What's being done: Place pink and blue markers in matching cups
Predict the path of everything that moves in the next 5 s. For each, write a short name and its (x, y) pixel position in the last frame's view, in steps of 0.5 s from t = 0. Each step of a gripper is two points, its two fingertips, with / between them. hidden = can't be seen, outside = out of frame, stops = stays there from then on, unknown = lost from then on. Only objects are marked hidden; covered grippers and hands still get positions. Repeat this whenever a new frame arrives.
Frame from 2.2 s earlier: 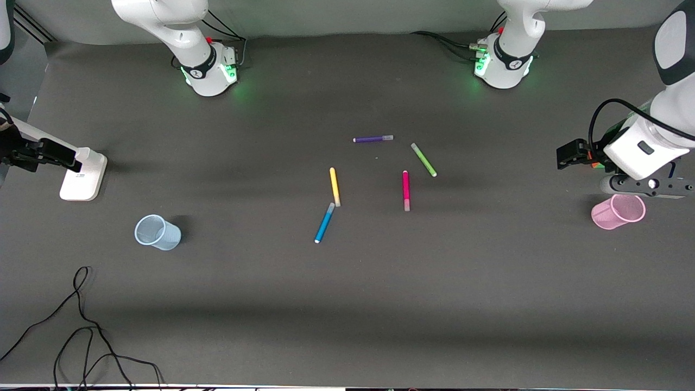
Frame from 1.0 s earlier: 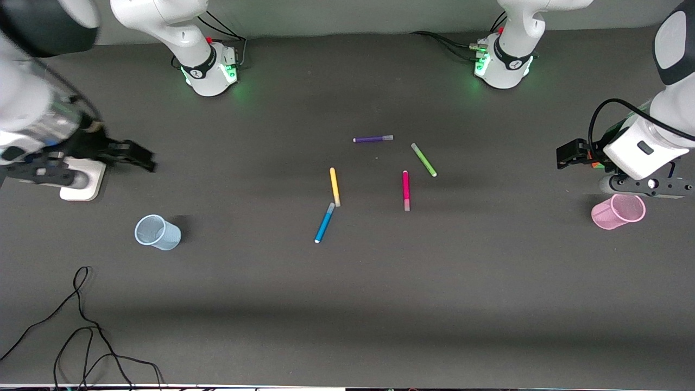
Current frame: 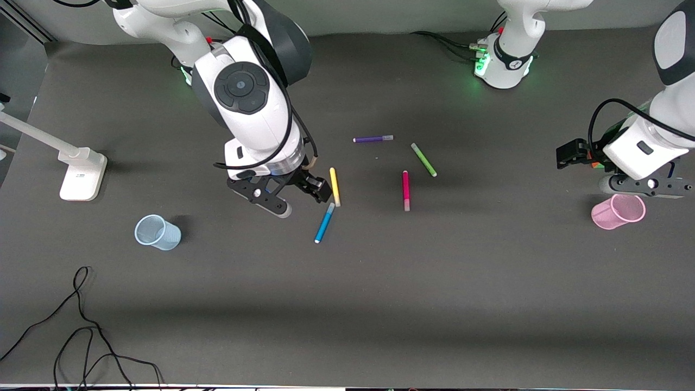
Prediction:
blue marker: (324, 223) (324, 223) (324, 223) (324, 223) (324, 223) (324, 223) (324, 223) (324, 224) (322, 224) (303, 204) (227, 192)
robot's left gripper: (560, 166)/(605, 169) (557, 165)/(601, 168) (528, 163)/(570, 165) (469, 175)/(507, 178) (418, 189)/(451, 192) (405, 197)/(435, 201) (402, 193)/(431, 197) (395, 194)/(422, 197) (397, 194)/(416, 196) stops
robot's right gripper: (287, 181)/(319, 199) (288, 194)/(319, 211) (294, 208)/(321, 224) (303, 216)/(328, 230) (306, 220)/(330, 234) (309, 222)/(329, 234) (314, 225)/(328, 233) (319, 228)/(324, 231) (316, 228)/(320, 231) (298, 207)/(303, 211) (226, 195)/(233, 198)

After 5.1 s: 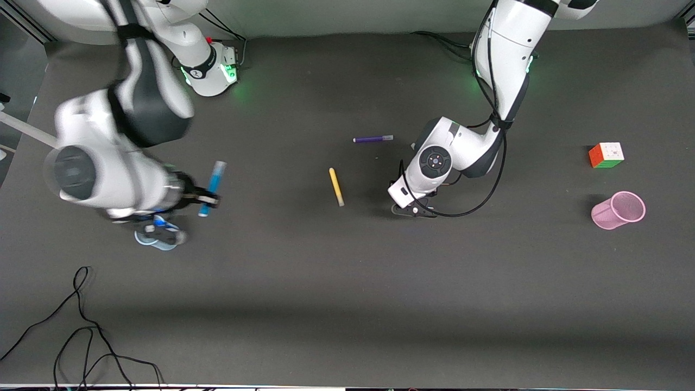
blue marker: (212, 189) (138, 184) (113, 189) (132, 197) (143, 207) (151, 220) (156, 228) stops
pink marker: hidden hidden hidden (453, 169) (512, 172) (588, 177) (622, 191) (626, 199) (628, 204) (626, 202) (621, 203)
robot's left gripper: (398, 194)/(415, 196) (399, 194)/(416, 196) (405, 195)/(410, 196) (420, 185)/(425, 185) (513, 172)/(519, 174) (589, 180)/(593, 184) (611, 192)/(614, 197) (620, 209)/(623, 215) (621, 211)/(624, 217) (618, 205)/(628, 224) (635, 202)/(655, 233)
robot's right gripper: (208, 195)/(214, 197) (136, 191)/(142, 193) (114, 195)/(119, 195) (139, 203)/(143, 204) (143, 213)/(148, 213) (146, 217)/(151, 217) (134, 218)/(155, 221) (100, 221)/(128, 224) (69, 203)/(104, 204) (70, 185)/(106, 185) (42, 181)/(80, 182)

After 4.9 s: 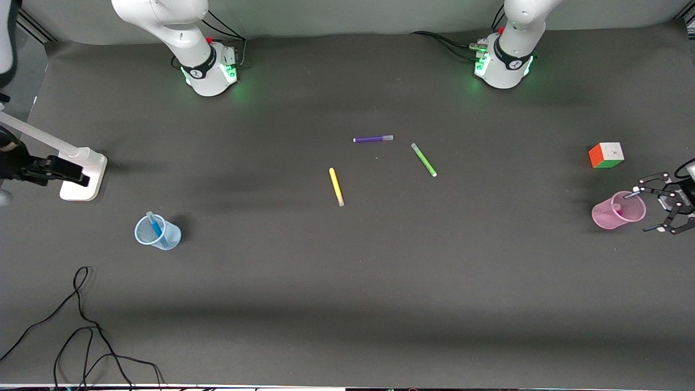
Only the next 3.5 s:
pink marker: (622, 202) (616, 206) (610, 210) stops
robot's left gripper: (628, 201)/(647, 232) (651, 195)/(674, 227) (635, 170)/(667, 200) (563, 159)/(602, 175) (528, 157)/(573, 165) (549, 160)/(597, 165) (573, 159)/(621, 161) (569, 159)/(617, 161)

